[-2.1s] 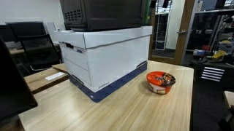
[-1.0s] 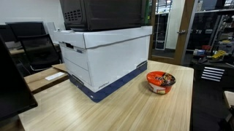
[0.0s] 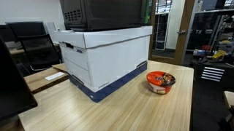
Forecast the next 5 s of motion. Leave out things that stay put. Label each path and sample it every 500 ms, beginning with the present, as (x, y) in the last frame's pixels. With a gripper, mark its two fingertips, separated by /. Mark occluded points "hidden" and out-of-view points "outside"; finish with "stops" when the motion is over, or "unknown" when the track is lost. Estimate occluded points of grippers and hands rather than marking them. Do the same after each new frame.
black microwave door with green tape: (117, 11) (117, 11) (118, 11) (118, 11) (120, 11) (122, 11) (124, 11) (127, 11) (131, 11) (136, 11) (141, 12)

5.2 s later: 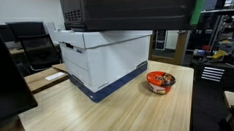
black microwave door with green tape: (143, 12) (144, 12) (144, 12) (144, 12) (144, 12) (144, 12) (144, 12) (144, 12) (144, 12) (147, 12) (149, 13)

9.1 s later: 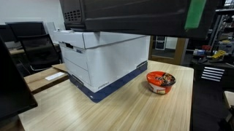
black robot gripper: outside outside outside outside outside outside (182, 52)/(190, 52) (181, 61)/(188, 61) (179, 64)/(185, 65) (174, 70)/(181, 69) (167, 75)/(175, 75)

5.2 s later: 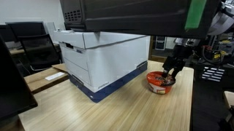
red instant noodle bowl: (161, 82) (162, 82) (162, 82) (167, 84) (171, 82) (173, 76) (178, 71) (183, 64) (184, 53) (183, 42) hidden
black robot gripper: (164, 77)/(172, 78) (164, 78)/(173, 78) (164, 79)/(173, 78) (168, 78)/(173, 78) (170, 75)/(174, 75) (172, 68)/(175, 68) (177, 63)/(180, 63) (181, 55)/(184, 55) (182, 44)/(186, 44) (182, 31)/(185, 31) outside

